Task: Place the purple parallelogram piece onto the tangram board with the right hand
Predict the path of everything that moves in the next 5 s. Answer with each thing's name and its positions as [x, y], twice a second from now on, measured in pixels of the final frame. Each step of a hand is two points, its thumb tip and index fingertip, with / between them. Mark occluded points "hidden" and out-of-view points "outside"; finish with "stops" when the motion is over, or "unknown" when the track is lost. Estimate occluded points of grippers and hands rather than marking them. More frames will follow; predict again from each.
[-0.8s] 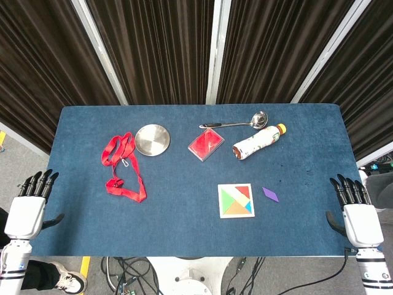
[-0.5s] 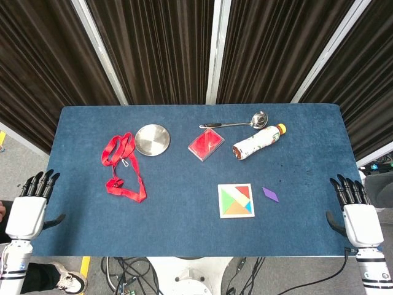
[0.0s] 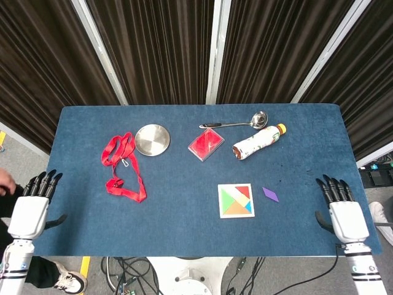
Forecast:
purple parallelogram piece: [271, 195] [271, 195] [271, 195] [270, 195] [270, 195] [270, 194] [263, 191] [251, 189] [237, 189] [232, 189] [231, 189]
left robot hand: [67, 214]/[62, 173] [66, 216]/[61, 175] [63, 215]/[57, 174] [63, 216]/[57, 175] [63, 217]/[58, 176] [63, 217]/[58, 176] [62, 218]/[57, 176] [61, 218]/[55, 176] stops
right robot hand: [317, 211]/[317, 179] [284, 207]/[278, 176] [274, 204]/[268, 175] [268, 201]/[264, 186] [271, 200]/[269, 188] [273, 199]/[269, 188] [266, 196]/[262, 185] [253, 194]/[249, 182] [240, 194]/[236, 182] [235, 193]/[231, 182] [235, 193]/[230, 182]
bystander's human hand: [4, 194]/[12, 193] outside [15, 178]/[19, 173] [4, 220]/[2, 227] [8, 185]/[13, 181] [16, 172]/[24, 167] [9, 190]/[16, 184] [5, 196]/[10, 190] [11, 176]/[15, 171] [10, 178]/[14, 172] [5, 190]/[8, 183]

